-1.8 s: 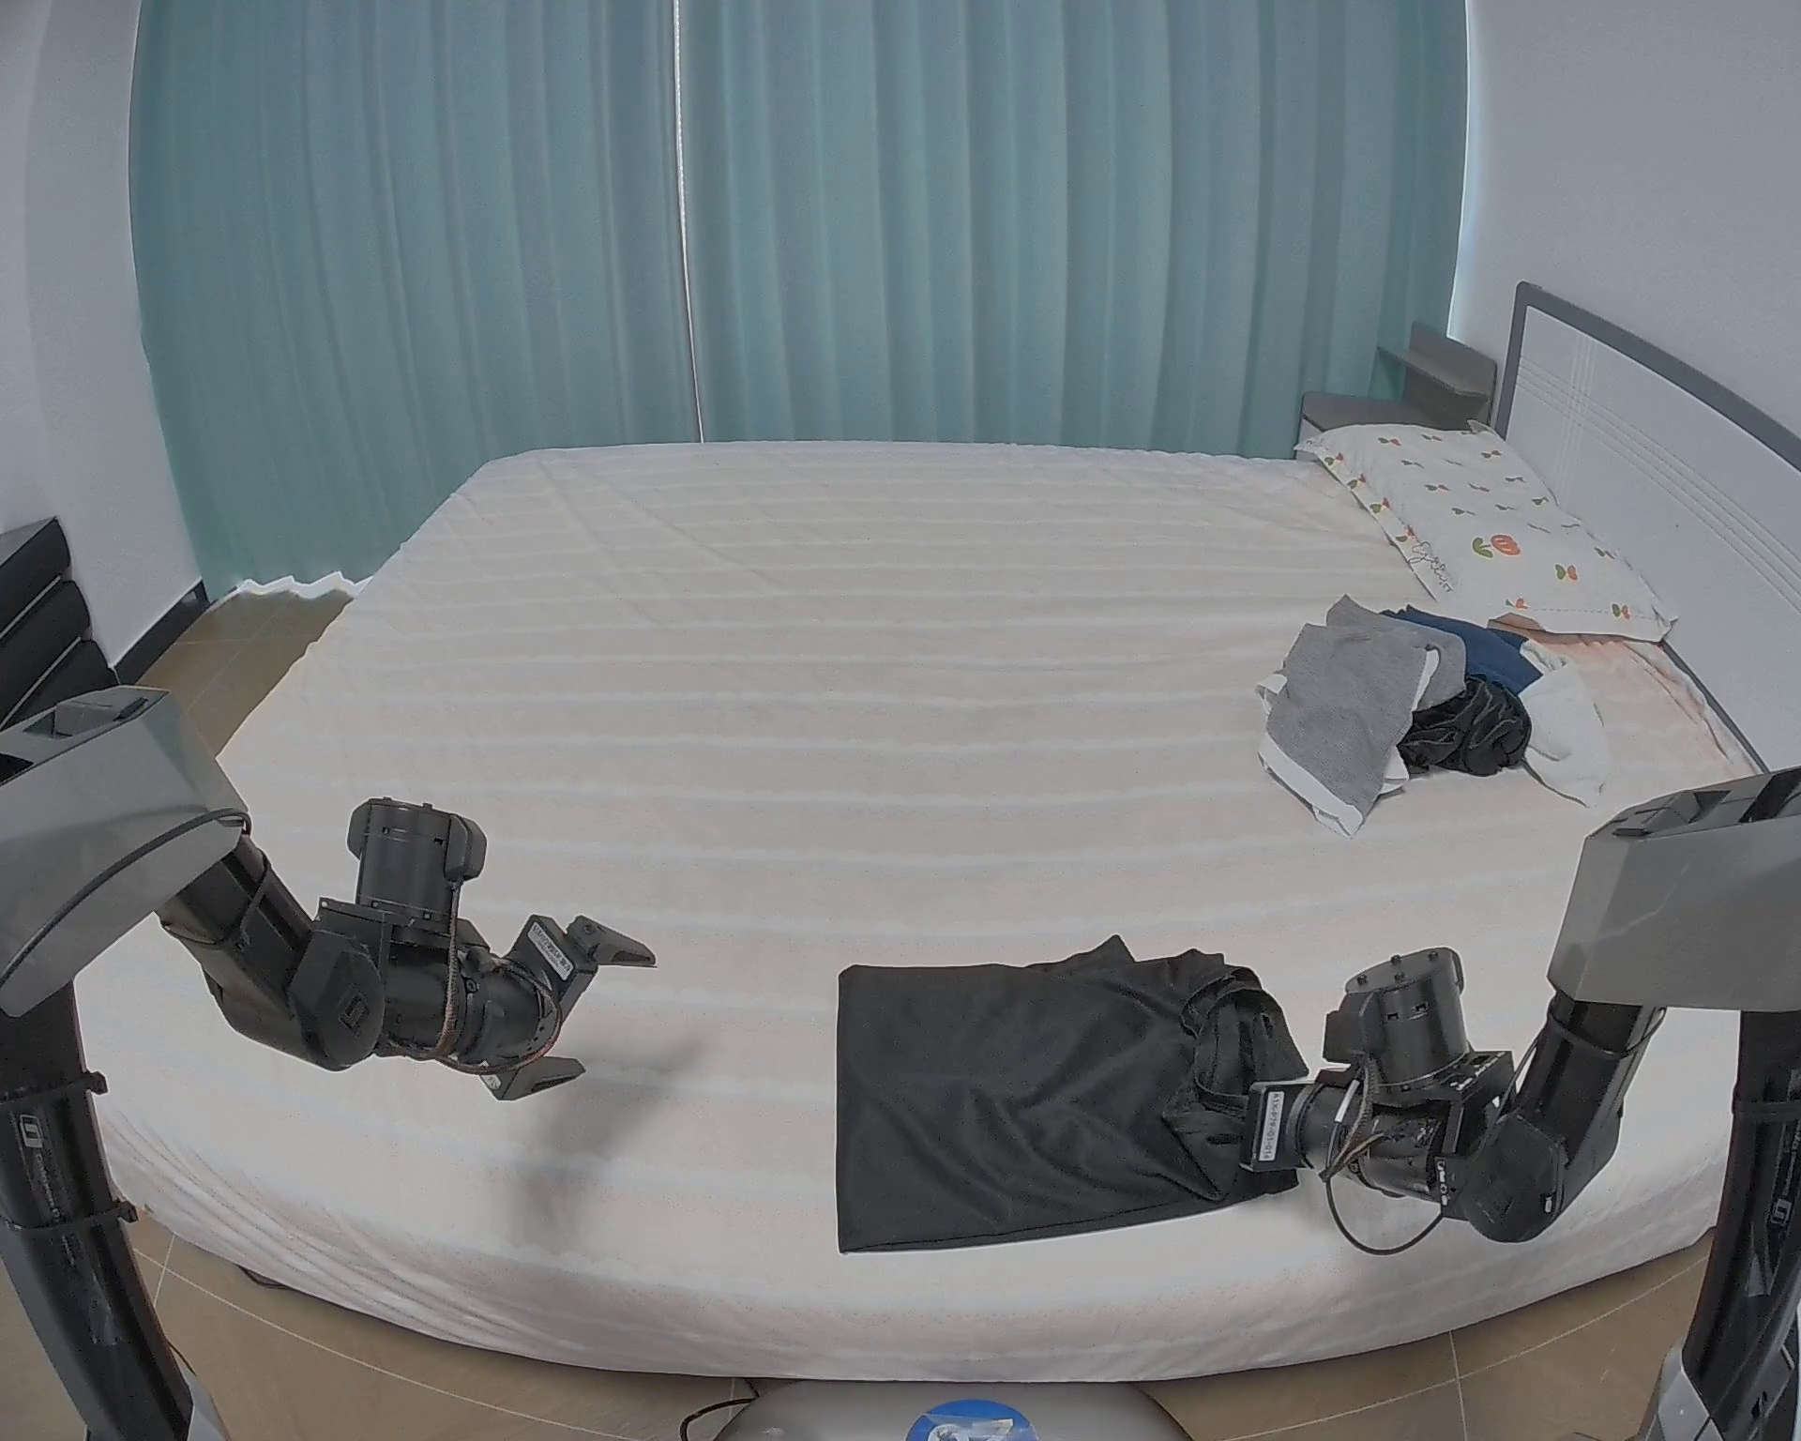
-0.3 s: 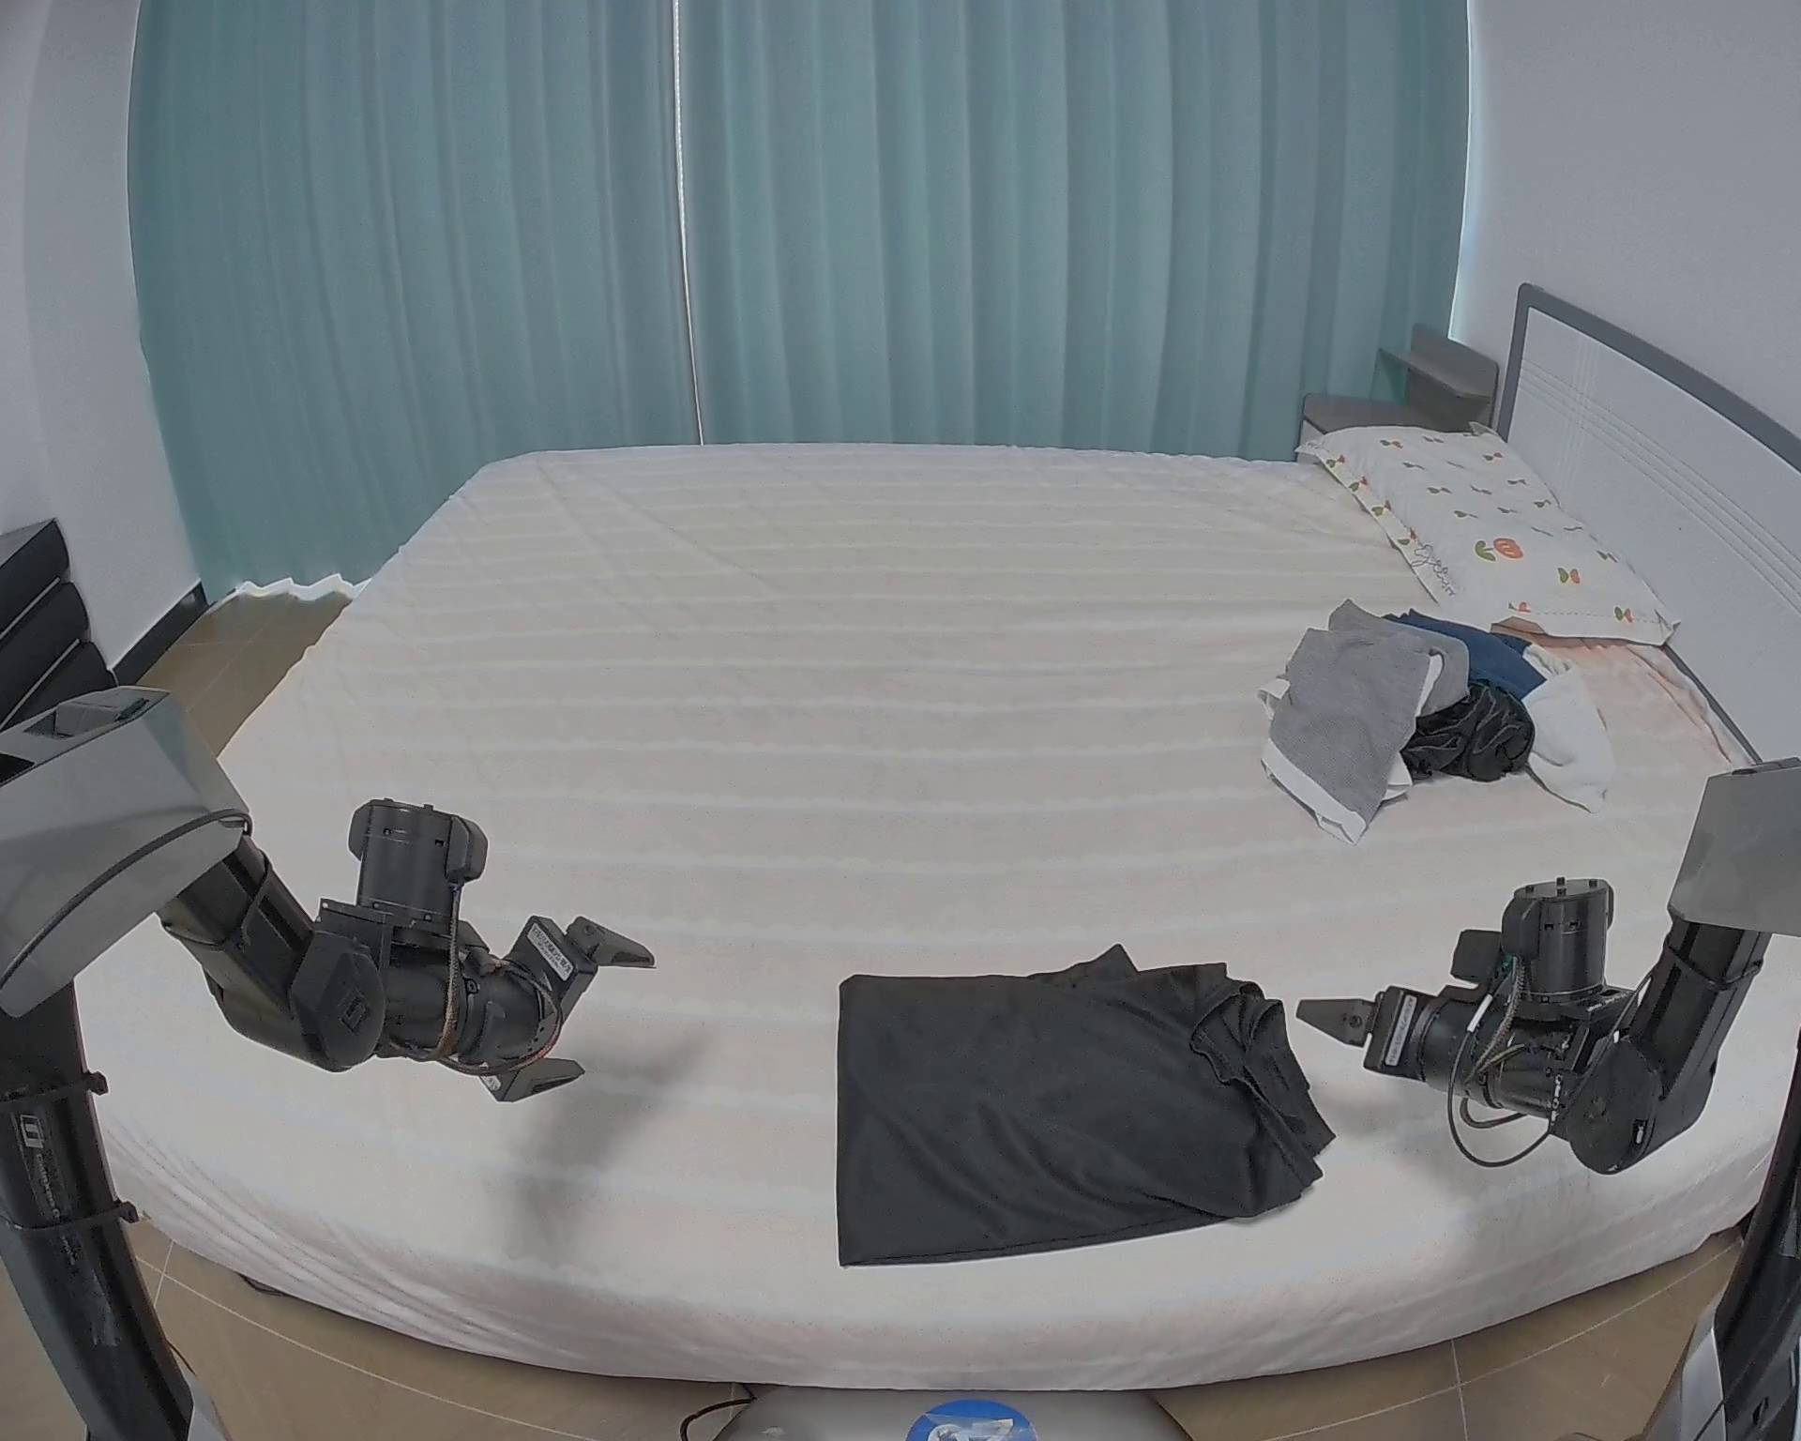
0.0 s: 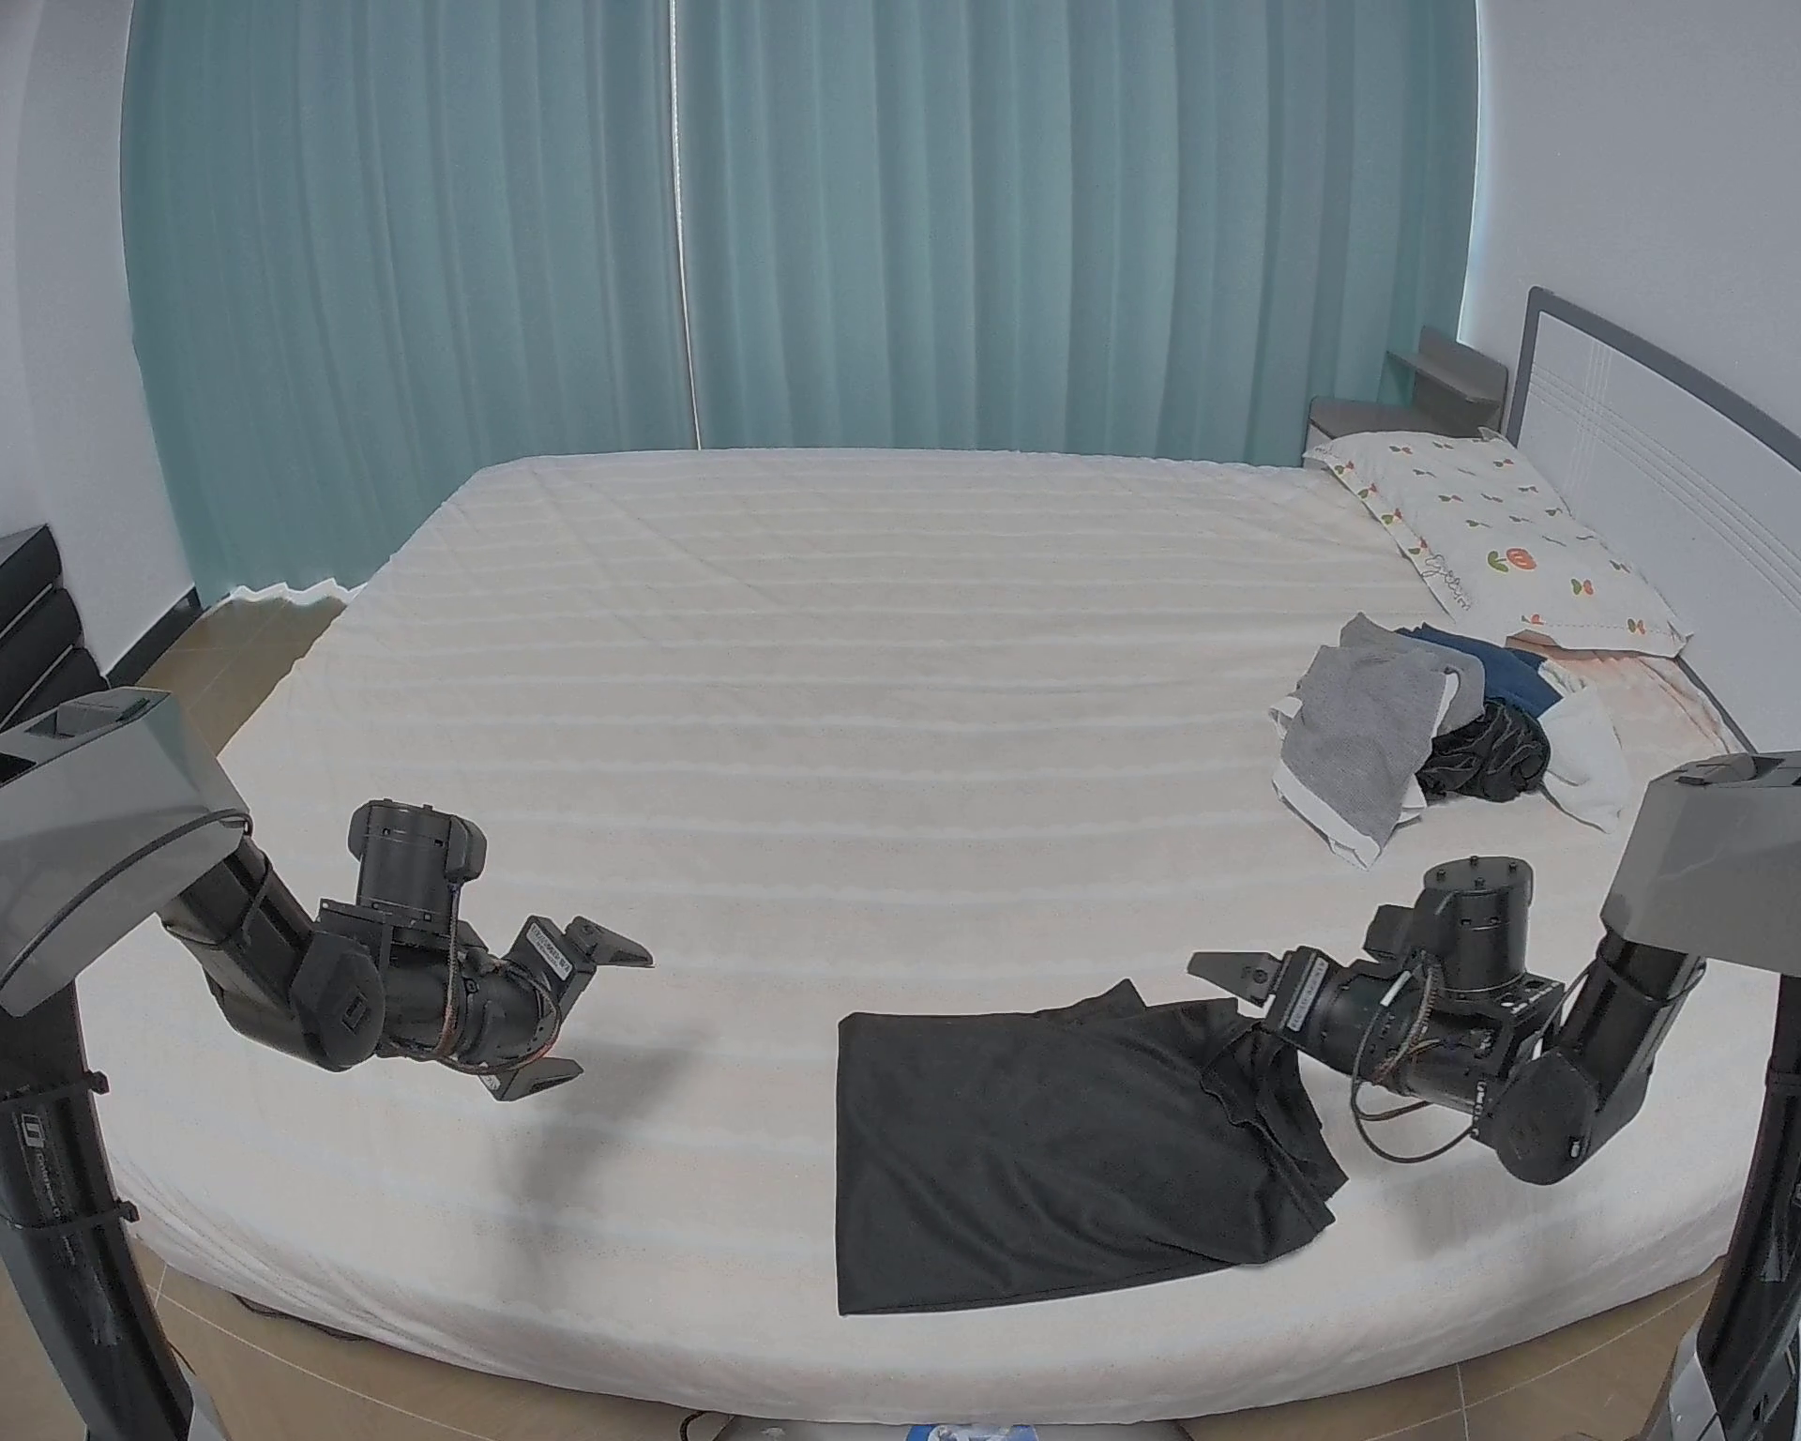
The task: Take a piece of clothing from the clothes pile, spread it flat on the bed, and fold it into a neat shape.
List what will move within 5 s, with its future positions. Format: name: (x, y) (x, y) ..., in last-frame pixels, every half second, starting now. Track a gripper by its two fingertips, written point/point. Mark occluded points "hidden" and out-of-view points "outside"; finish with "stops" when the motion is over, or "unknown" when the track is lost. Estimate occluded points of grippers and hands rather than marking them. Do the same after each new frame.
robot's right gripper: (1205, 953)/(1287, 1004) (1117, 1021)/(1207, 1065) (1117, 1018)/(1206, 1064) (1169, 937)/(1246, 999) (1215, 921)/(1289, 984) (1116, 1031)/(1211, 1068) (1141, 1124)/(1249, 1133) (1231, 1190)/(1346, 1168) (1270, 1170)/(1368, 1157) (1331, 1196)/(1342, 1196) (1362, 1192)/(1367, 1191)

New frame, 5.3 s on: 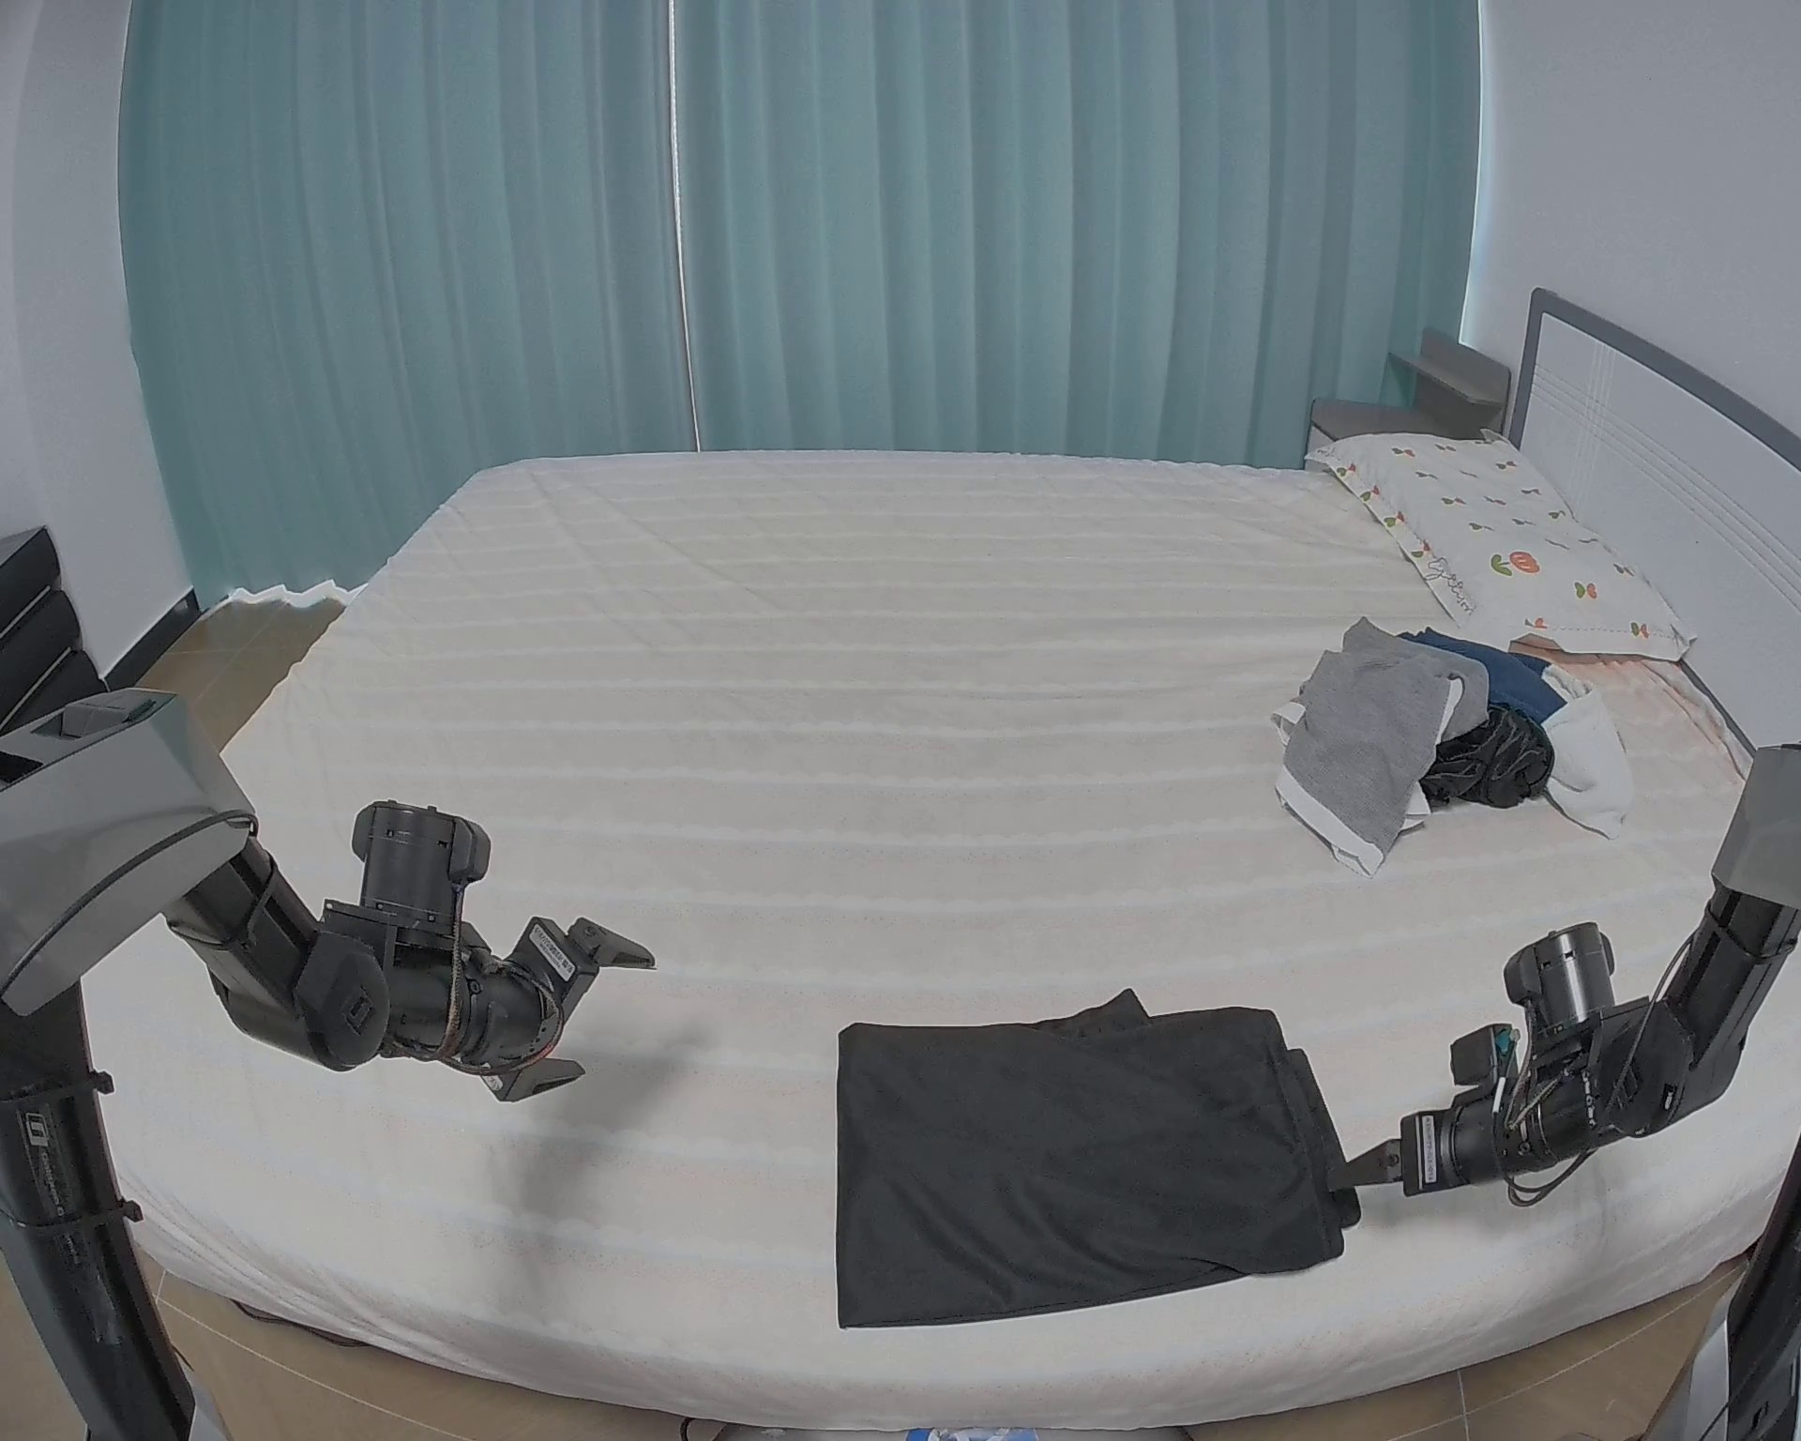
black trousers: (1083, 1160) (1083, 1160) (1083, 1160) (1084, 1159) (1085, 1158) (1086, 1154) (1085, 1139) (1084, 1124) (1053, 1116) (988, 1125) (960, 1137)
robot's left gripper: (582, 1064)/(650, 960) (582, 1064)/(649, 959) (580, 1065)/(648, 962) (581, 1067)/(649, 963) (581, 1067)/(649, 963) (582, 1067)/(649, 963) (584, 1065)/(653, 962) (585, 1061)/(653, 957) (621, 1058)/(691, 952) (649, 1062)/(729, 963) (657, 1082)/(756, 1024)
robot's right gripper: (1336, 1173)/(1407, 1164) (1265, 987)/(1342, 1035) (1235, 1000)/(1286, 1035) (1272, 1002)/(1276, 1005) (1288, 991)/(1292, 994) (1280, 982)/(1301, 1002) (1279, 933)/(1334, 1006) stops

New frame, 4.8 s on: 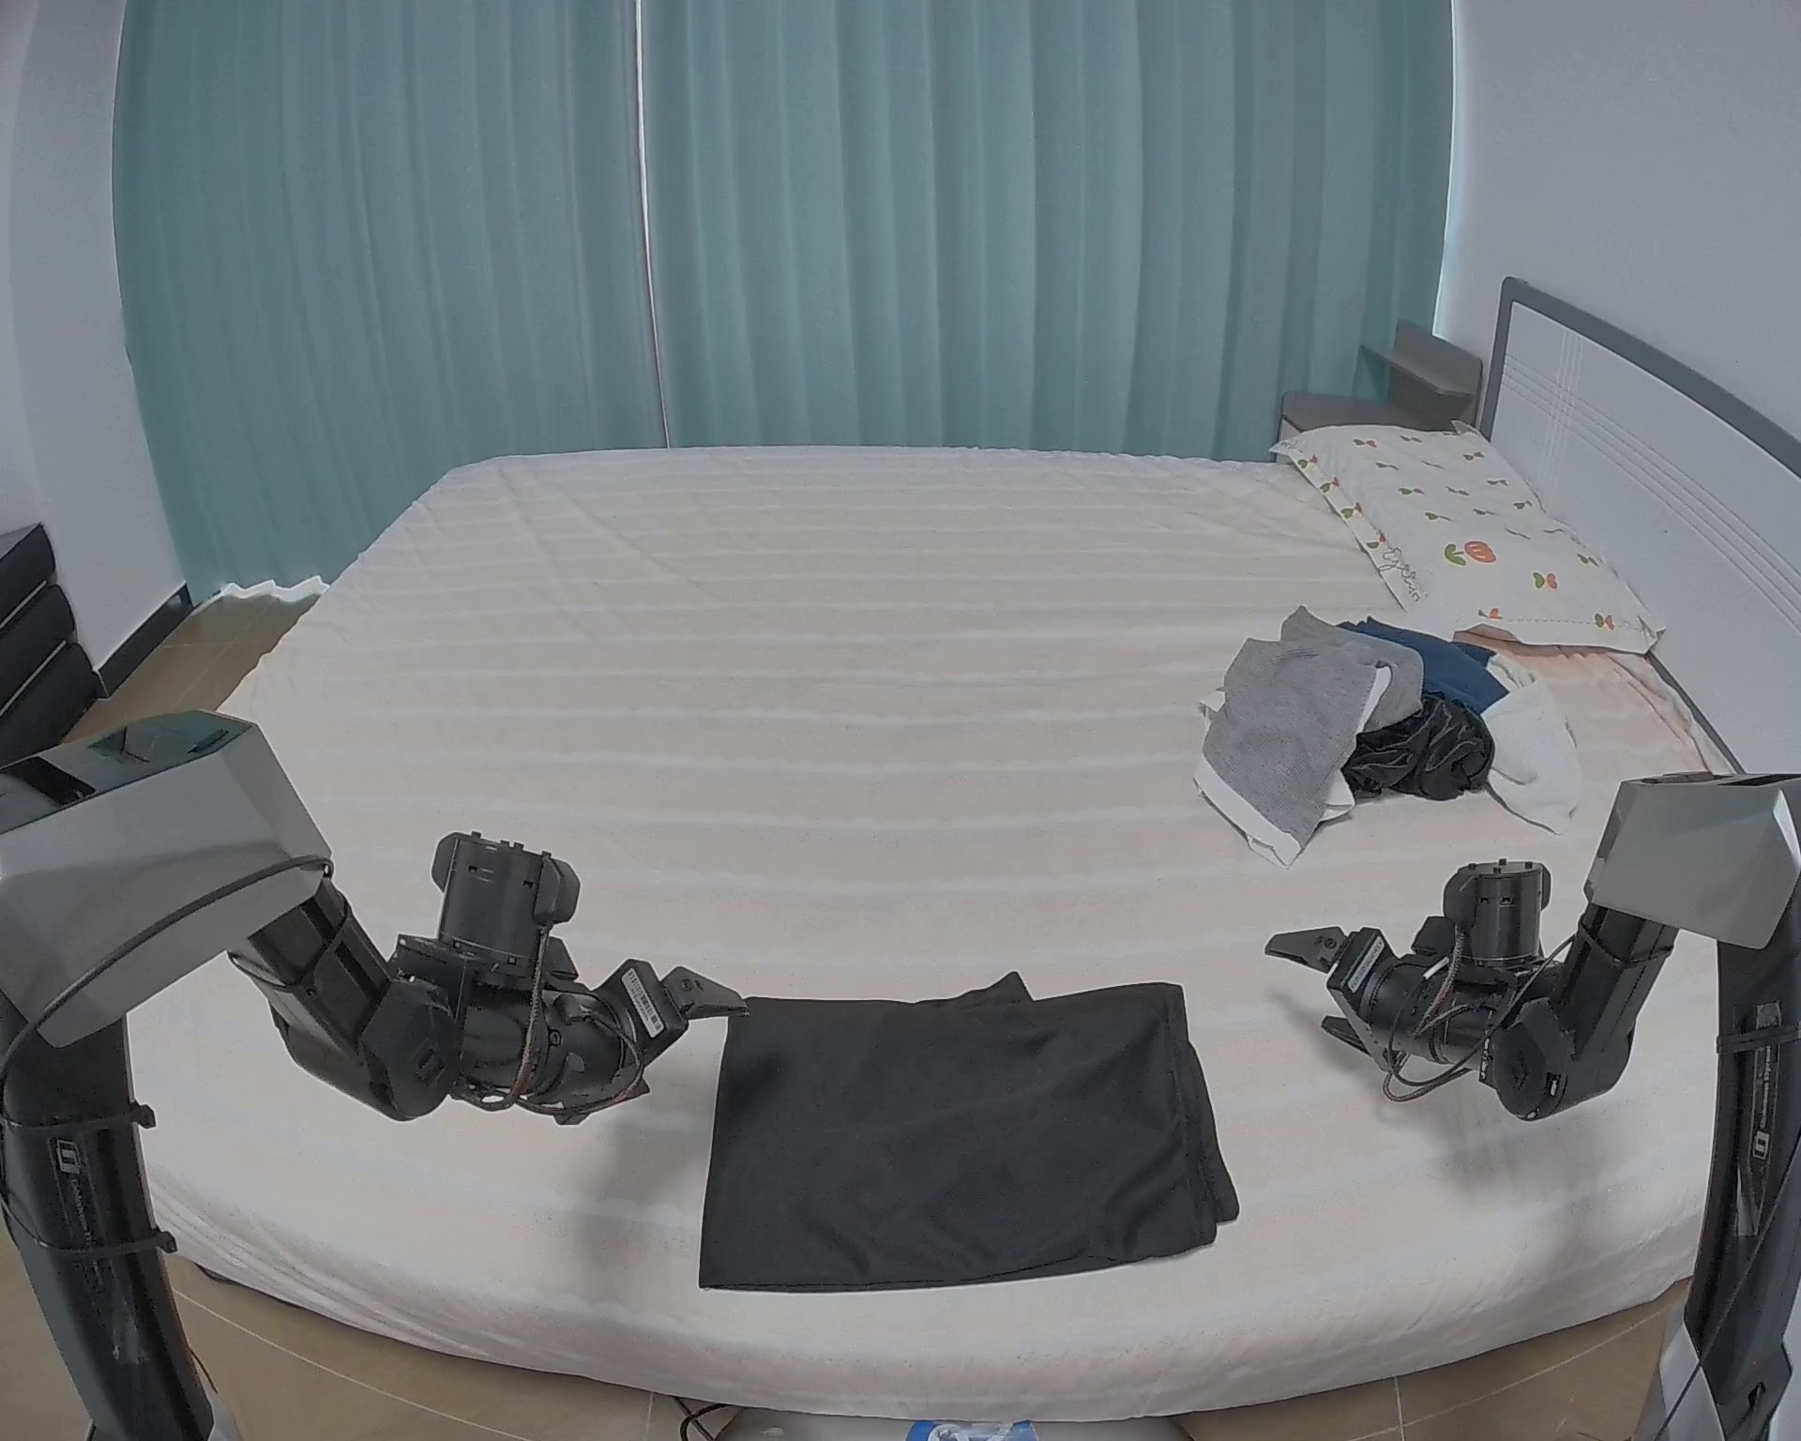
robot's left gripper: (648, 1082)/(740, 1005) (677, 1112)/(785, 1075) (701, 1145)/(810, 1105) (714, 1134)/(811, 1094) (750, 1114)/(757, 1111) (741, 1111)/(748, 1109) (732, 1107)/(738, 1104) (723, 1106)/(729, 1103) (718, 1105)/(724, 1101) (718, 1117)/(724, 1114) (664, 1144)/(762, 1094)

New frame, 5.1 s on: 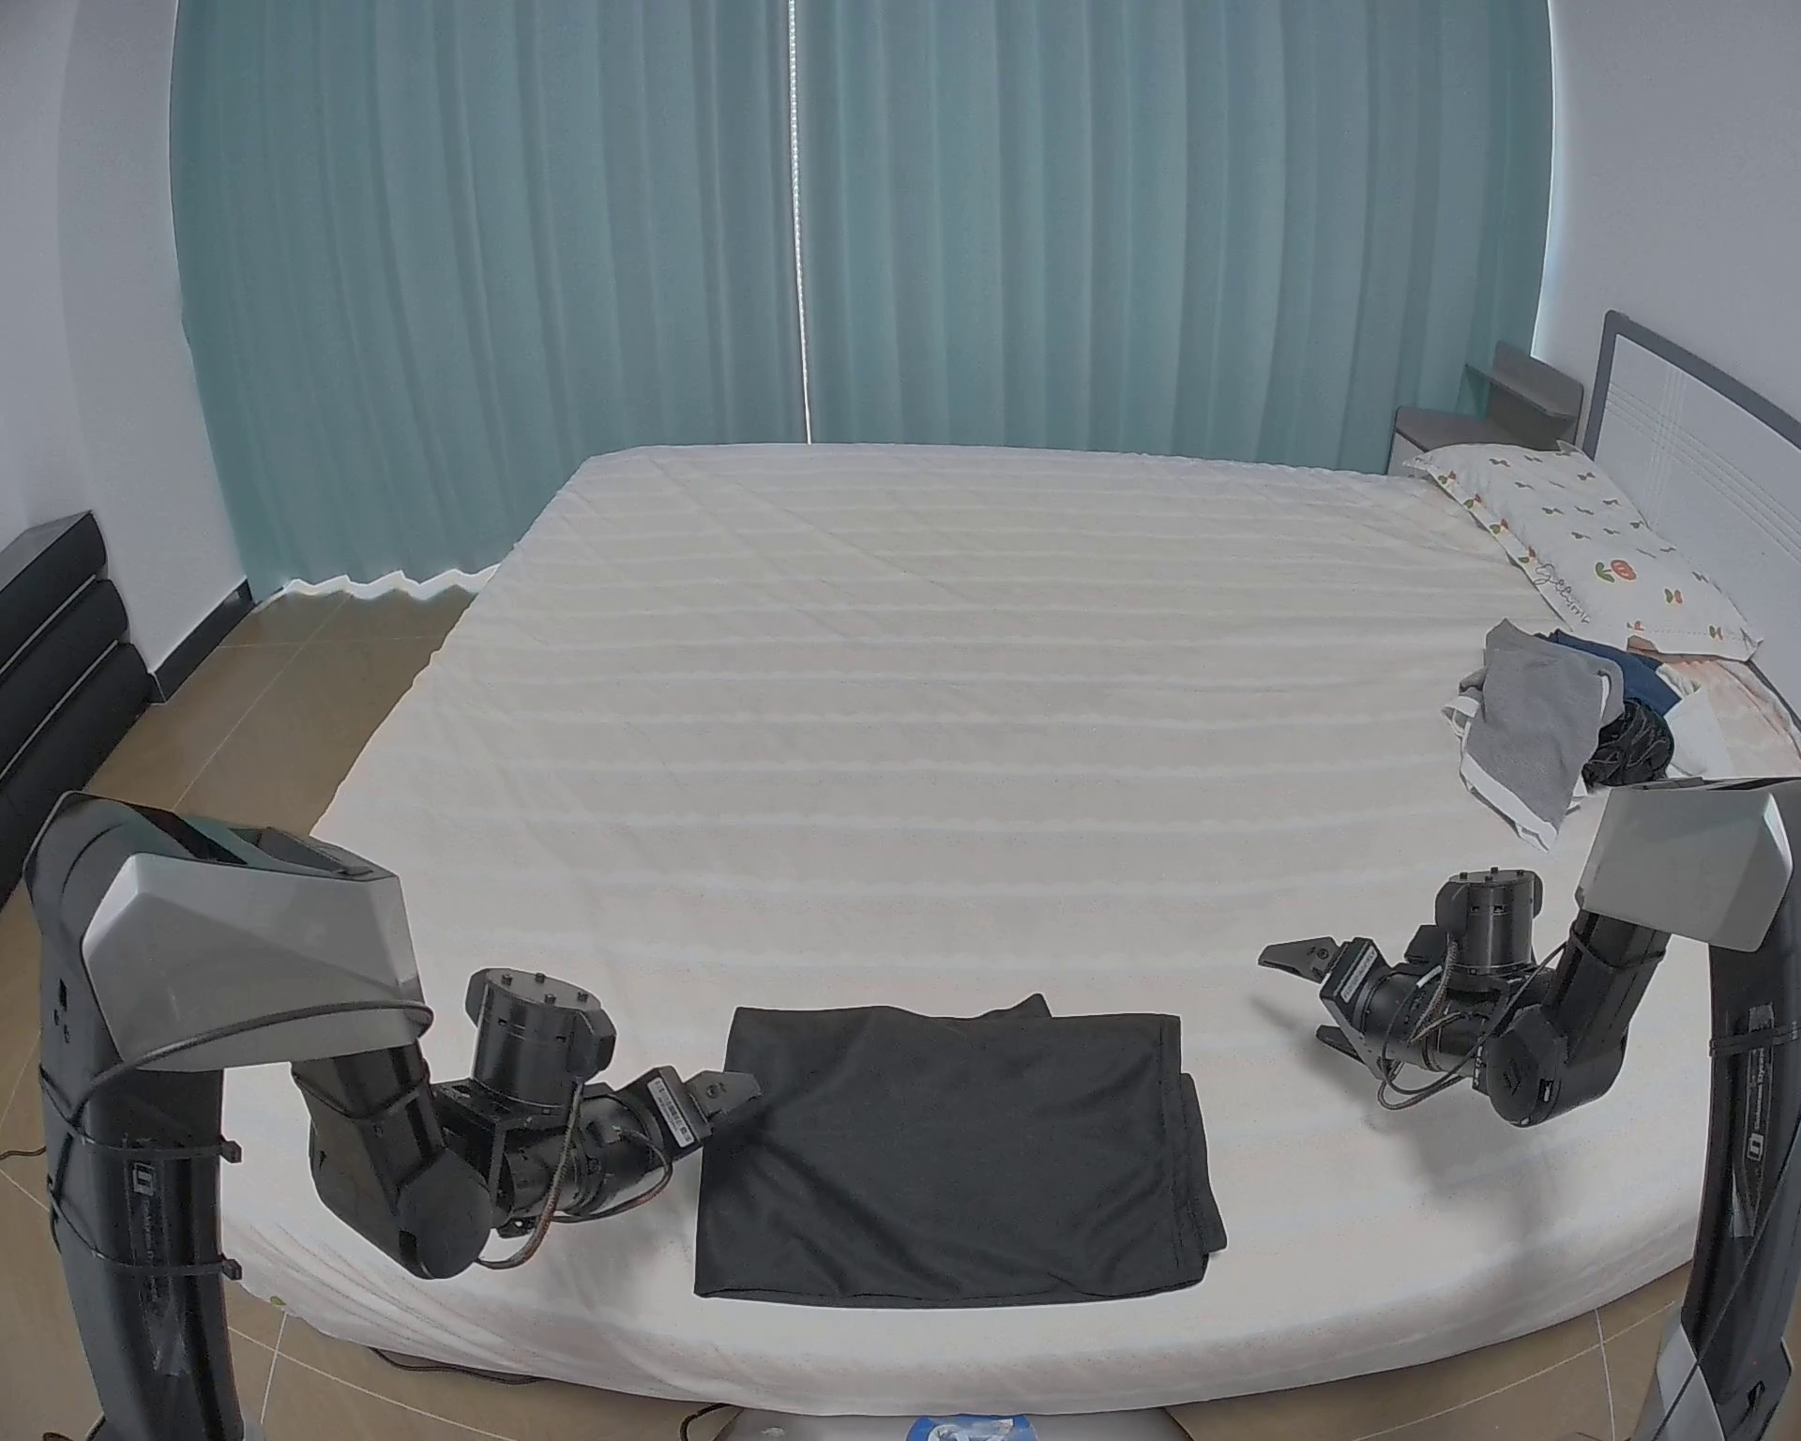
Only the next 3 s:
robot's left gripper: (650, 1142)/(751, 1084) (574, 1056)/(671, 988) (389, 910)/(488, 838) (149, 905)/(245, 870) (32, 1056)/(141, 1108) (74, 1181)/(197, 1246) (88, 1203)/(209, 1265)
robot's right gripper: (1268, 948)/(1323, 1022) (1285, 917)/(1343, 987) (1374, 805)/(1449, 858) (1580, 803)/(1658, 804) (1650, 1084)/(1738, 1013) (1673, 1229)/(1771, 1170) (1697, 1209)/(1788, 1150)

